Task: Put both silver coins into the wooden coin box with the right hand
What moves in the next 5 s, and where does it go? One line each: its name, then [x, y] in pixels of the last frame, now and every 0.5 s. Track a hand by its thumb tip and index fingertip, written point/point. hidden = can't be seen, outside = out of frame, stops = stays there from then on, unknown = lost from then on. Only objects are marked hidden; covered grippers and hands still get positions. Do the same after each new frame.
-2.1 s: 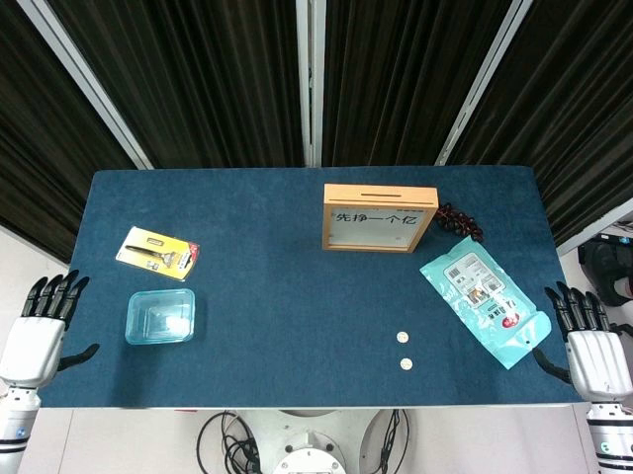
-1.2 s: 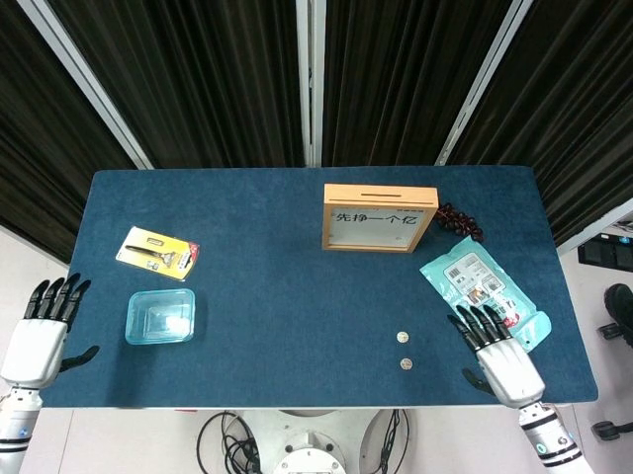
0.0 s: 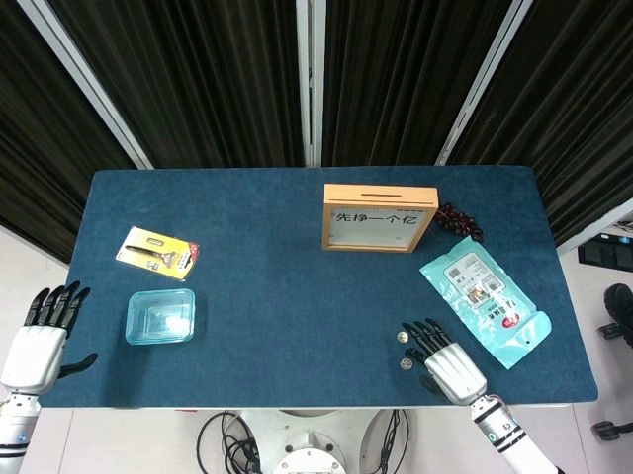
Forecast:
right robot hand: [421, 377]/[407, 353] [418, 378]/[403, 355] [417, 378]/[403, 357] [417, 376]/[403, 358] [416, 374]/[403, 358] [415, 367]/[404, 357] [411, 366]/[404, 360] stops

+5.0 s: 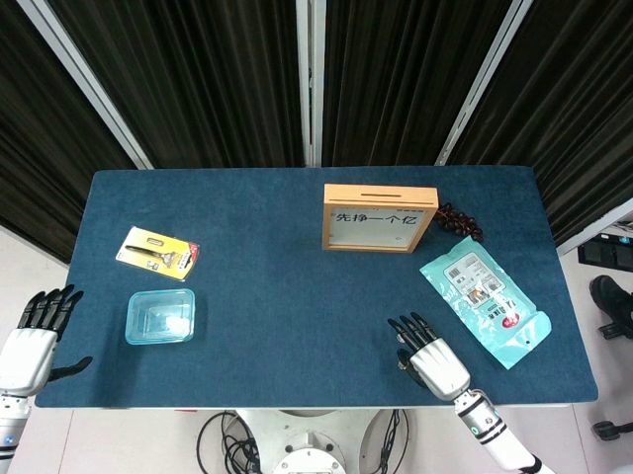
silver coin: [403, 364] [403, 355] [411, 313] [420, 239] [403, 200] [387, 194] [387, 194] [388, 197] [385, 202] [372, 230] [363, 238]
right robot hand: [407, 367]/[401, 360] [407, 359]/[401, 352] [416, 317]/[412, 309] [425, 244]/[424, 235] [406, 205]/[406, 197] [386, 198]/[387, 190] [386, 197]/[388, 190] [387, 200]/[388, 193] [387, 199]/[388, 187] [387, 191]/[392, 158] [389, 188]/[397, 147]

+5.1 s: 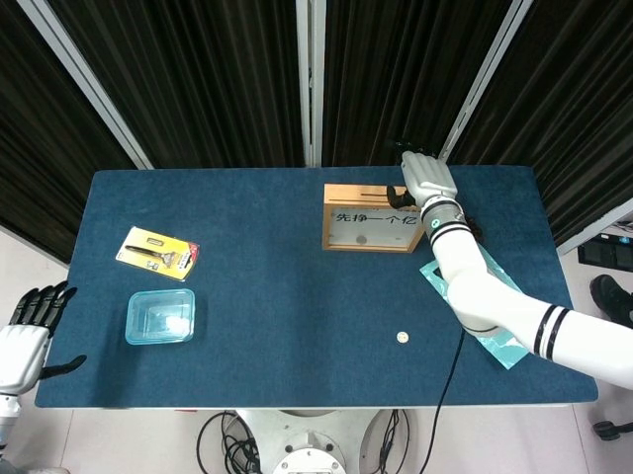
right robot hand: [390, 188]/[398, 145] [408, 252]/[391, 202] [429, 334]/[402, 292] [425, 355]/[402, 315] [414, 348]/[397, 315] [412, 350]/[399, 321] [410, 349]/[401, 327] [410, 346]/[400, 330] [409, 344]/[403, 335] [410, 345]/[402, 332] [411, 347]/[400, 326]

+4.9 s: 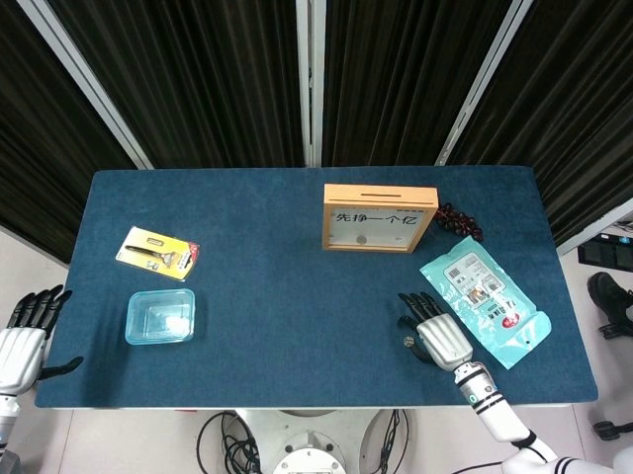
silver coin: [408, 342] [408, 342] [408, 341] [408, 330] [427, 272] [423, 210] [394, 187] [386, 191] [385, 193] [382, 203] [383, 240]
left robot hand: [82, 357]/[71, 290] [82, 358]/[71, 291] [82, 359]/[72, 292] [83, 359]/[74, 292] [88, 359]/[79, 292] [91, 360]/[83, 292] [89, 359]/[81, 292] [94, 357]/[86, 289] [92, 357]/[83, 289] [91, 356]/[82, 288] [96, 355]/[88, 287]
right robot hand: [411, 347]/[399, 324] [410, 347]/[404, 336] [408, 345]/[405, 337] [409, 334]/[405, 326] [428, 276]/[427, 268] [425, 214]/[424, 206] [395, 191]/[394, 183] [386, 195]/[386, 187] [386, 197]/[384, 189] [386, 197]/[383, 182] [408, 201]/[406, 152]

